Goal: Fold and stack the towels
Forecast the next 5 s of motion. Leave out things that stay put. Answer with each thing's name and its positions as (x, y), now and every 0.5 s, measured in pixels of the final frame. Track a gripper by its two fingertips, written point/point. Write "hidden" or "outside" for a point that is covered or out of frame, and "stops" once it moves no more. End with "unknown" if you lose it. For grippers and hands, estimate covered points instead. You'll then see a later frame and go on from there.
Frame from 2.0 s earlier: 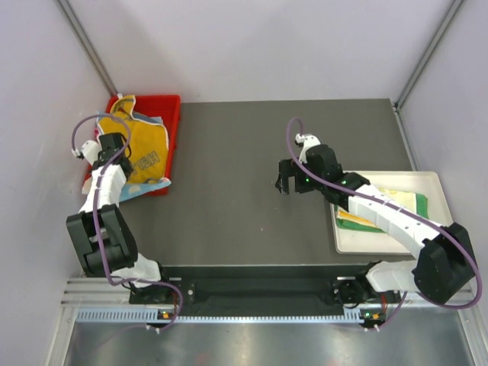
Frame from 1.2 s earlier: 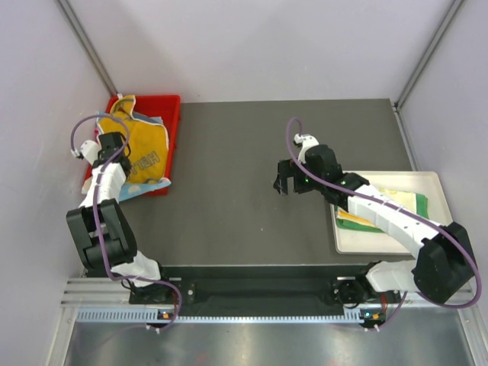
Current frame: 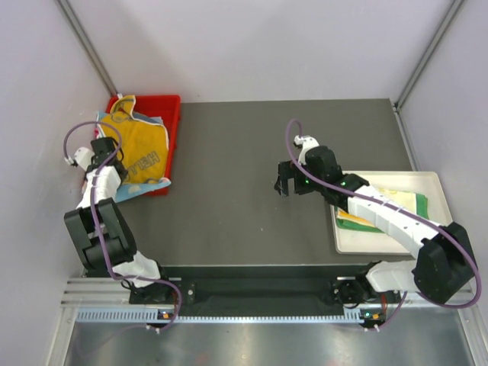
yellow and blue tiger towel: (137, 145) (137, 145) (137, 145) (138, 144) (152, 143) (176, 150) (228, 198) (252, 228) stops
robot's left gripper: (112, 189)/(117, 181) (113, 187)/(116, 181) (114, 183)/(116, 178) (119, 174)/(119, 174) (151, 154)/(151, 154) (209, 148)/(209, 148) (287, 219)/(287, 219) (259, 248)/(264, 249) (193, 207)/(203, 200) (185, 208)/(193, 201) (183, 211)/(191, 203)
robot's right gripper: (275, 186)/(299, 180) (276, 186)/(299, 180) (276, 186)/(299, 180) (276, 186)/(300, 180) (279, 184)/(304, 178) (284, 171)/(310, 168) (292, 165)/(320, 164) (270, 173)/(294, 169) (231, 169)/(246, 164) (224, 174)/(236, 170) (227, 174)/(233, 173)

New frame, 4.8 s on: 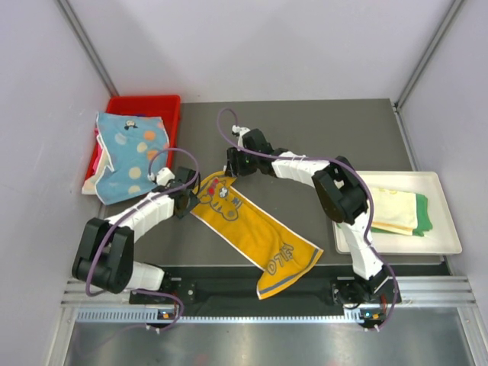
yellow and blue tiger towel: (254, 231) (254, 231) (254, 231) (250, 216) (249, 187) (252, 171) (252, 180) (252, 193) (252, 197) stops
robot's left gripper: (184, 211)/(192, 204) (182, 209)/(191, 201) (185, 201)/(185, 201) (191, 161)/(191, 161) (205, 116)/(205, 116) (220, 102)/(220, 102) (219, 128)/(219, 128) (217, 163)/(217, 163) (217, 183)/(217, 183) (213, 192)/(213, 192) (212, 200)/(212, 200)
robot's right gripper: (225, 175)/(234, 172) (228, 174)/(232, 173) (231, 173)/(232, 172) (250, 139)/(250, 139) (280, 118)/(280, 118) (288, 103)/(288, 103) (289, 127)/(289, 127) (289, 164)/(289, 164) (289, 188)/(289, 188) (286, 197)/(286, 197) (285, 203)/(285, 203)

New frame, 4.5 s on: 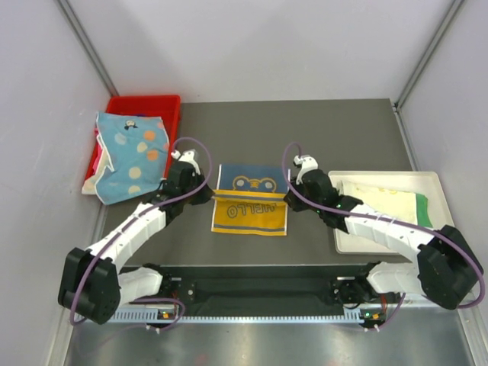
robot's left gripper: (212, 193)/(212, 193) (212, 200)/(212, 200) (211, 207)/(211, 207) (211, 220)/(211, 220) (205, 221)/(210, 219) (210, 193)/(217, 191) (213, 172)/(221, 172) (212, 172)/(220, 172) (215, 171)/(221, 170) (221, 168)/(221, 168) (221, 161)/(221, 161)
robot's right gripper: (286, 198)/(286, 198) (285, 203)/(285, 203) (285, 211)/(285, 211) (283, 218)/(283, 218) (281, 224)/(287, 222) (276, 200)/(286, 199) (280, 177)/(292, 177) (281, 175)/(292, 174) (282, 172)/(289, 172) (285, 171)/(286, 171) (286, 163)/(286, 163)

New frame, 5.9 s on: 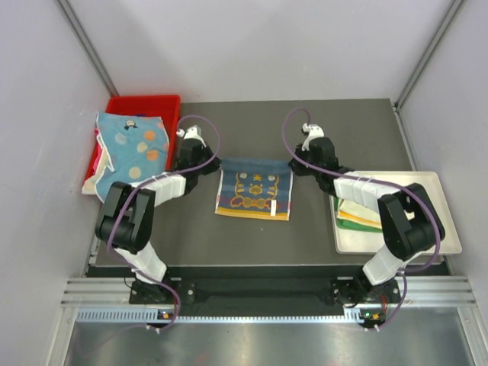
yellow and blue tiger towel: (254, 189) (253, 195) (253, 197) stops
robot's left gripper: (220, 161)/(220, 161) (215, 179)/(215, 179) (215, 191)/(215, 191) (214, 197)/(214, 197) (210, 204)/(213, 203) (218, 192)/(219, 191) (219, 208)/(219, 208) (240, 180)/(244, 180) (277, 199)/(291, 200) (275, 202)/(287, 201) (278, 203)/(278, 203)
robot's right gripper: (291, 163)/(291, 163) (288, 184)/(288, 184) (288, 195)/(289, 195) (288, 202)/(288, 201) (287, 206)/(294, 205) (278, 204)/(284, 203) (283, 219)/(289, 218) (297, 194)/(306, 194) (350, 166)/(363, 168) (351, 178)/(365, 178) (351, 181)/(366, 180)

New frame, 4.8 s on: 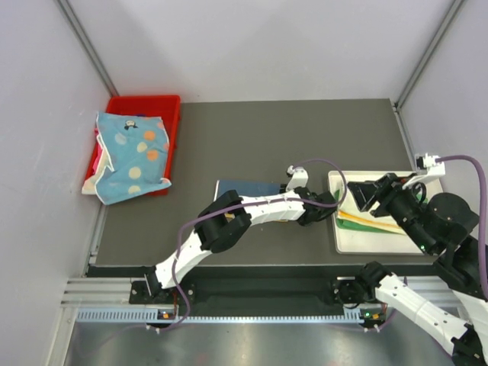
yellow and blue tiger towel: (252, 201) (270, 203) (302, 204) (335, 198) (348, 195) (356, 193) (362, 194) (365, 198) (368, 203) (370, 210) (375, 213)
robot's left gripper: (277, 202)/(280, 202) (292, 207)/(292, 207) (325, 202)/(325, 202) (358, 187)/(358, 187) (371, 186)/(371, 186) (376, 185)/(376, 185) (382, 182)/(382, 182) (386, 192)/(386, 192) (399, 196)/(399, 196) (390, 206)/(396, 205) (391, 205)/(401, 204)
robot's right gripper: (350, 180)/(364, 180) (358, 179)/(372, 178) (367, 178)/(381, 177) (372, 176)/(387, 174) (375, 173)/(390, 172) (375, 173)/(389, 171) (375, 173)/(389, 171) (374, 173)/(388, 171) (371, 174)/(385, 172) stops

